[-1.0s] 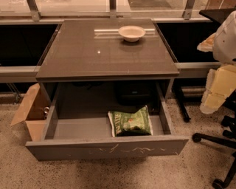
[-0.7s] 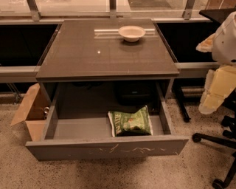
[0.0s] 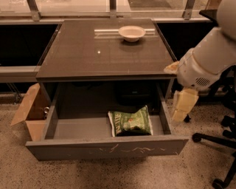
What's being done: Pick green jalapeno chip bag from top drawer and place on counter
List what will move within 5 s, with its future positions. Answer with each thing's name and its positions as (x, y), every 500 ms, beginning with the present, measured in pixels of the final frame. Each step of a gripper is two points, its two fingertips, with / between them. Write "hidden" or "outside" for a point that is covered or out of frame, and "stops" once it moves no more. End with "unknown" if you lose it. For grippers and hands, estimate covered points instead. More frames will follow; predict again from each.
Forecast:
green jalapeno chip bag: (130, 123) (130, 123) (130, 123) (130, 123) (130, 123) (130, 123) (130, 123) (130, 123) (130, 124) (134, 121) (142, 114)
robot gripper: (165, 70)/(175, 123) (156, 77)/(165, 127) (147, 84)/(155, 129) (137, 91)/(146, 130) (129, 97)/(138, 131) (127, 102)/(135, 131) (126, 110)/(130, 128) (126, 110)/(133, 133) (127, 112)/(133, 135) (133, 112)/(136, 122) (141, 104)/(142, 108)

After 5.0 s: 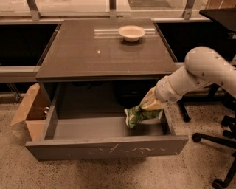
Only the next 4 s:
green jalapeno chip bag: (142, 114) (142, 105) (141, 95) (140, 79) (138, 52) (135, 39) (134, 34) (135, 41) (137, 43)
robot gripper: (141, 104)/(142, 108) (140, 93)/(142, 98) (140, 82)/(142, 88) (139, 65)/(141, 71) (136, 36)/(138, 42) (134, 24)/(136, 29) (132, 21)/(134, 25) (133, 28)/(135, 33) (135, 30)/(136, 35)

